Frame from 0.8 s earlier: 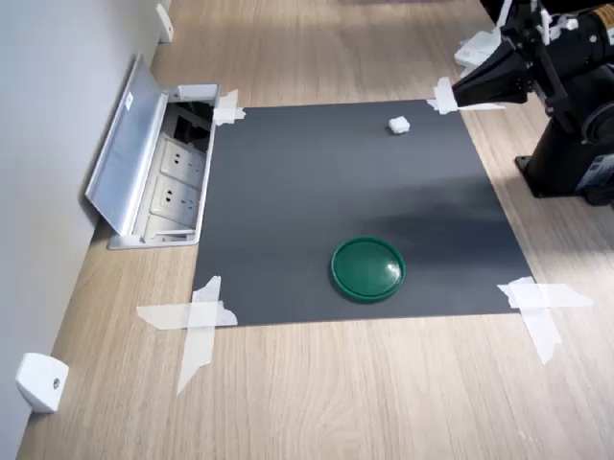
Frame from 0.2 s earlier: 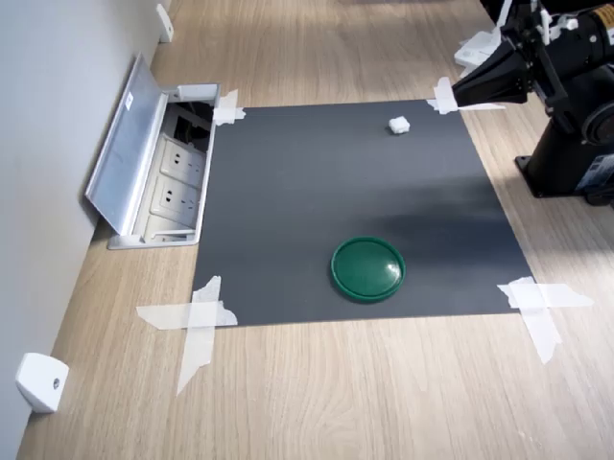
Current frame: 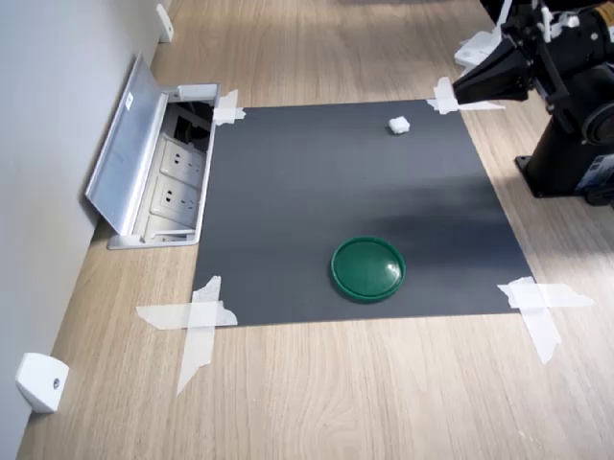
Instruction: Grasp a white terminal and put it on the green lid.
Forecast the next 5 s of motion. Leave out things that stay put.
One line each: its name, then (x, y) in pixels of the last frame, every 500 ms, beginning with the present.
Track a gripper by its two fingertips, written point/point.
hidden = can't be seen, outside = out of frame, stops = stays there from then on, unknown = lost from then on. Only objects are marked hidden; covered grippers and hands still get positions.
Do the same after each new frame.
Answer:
gripper: (458, 96)/(458, 96) (440, 53)/(440, 53) (470, 100)/(468, 98) (479, 107)/(432, 80) (444, 75)/(412, 45) (457, 72)/(424, 48) (441, 106)/(413, 83) (424, 127)/(398, 106) (424, 119)/(397, 97) (407, 114)/(383, 91) (411, 129)/(387, 106)

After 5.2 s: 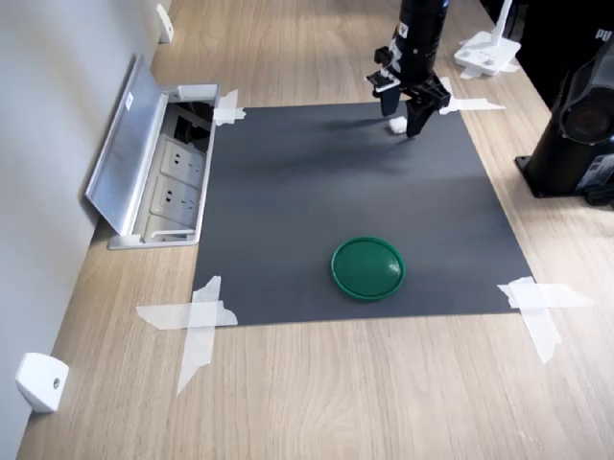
white terminal block: (399, 125) (398, 125) (402, 116) (398, 116) (389, 160) (369, 239) (367, 258) stops
gripper: (412, 135)/(388, 112) (411, 139)/(388, 117) (409, 132)/(396, 121) (403, 102)/(384, 92) (402, 157)/(375, 145) (384, 244)/(358, 232) (382, 264)/(357, 252) (396, 264)/(350, 245) (367, 177)/(326, 144) outside outside

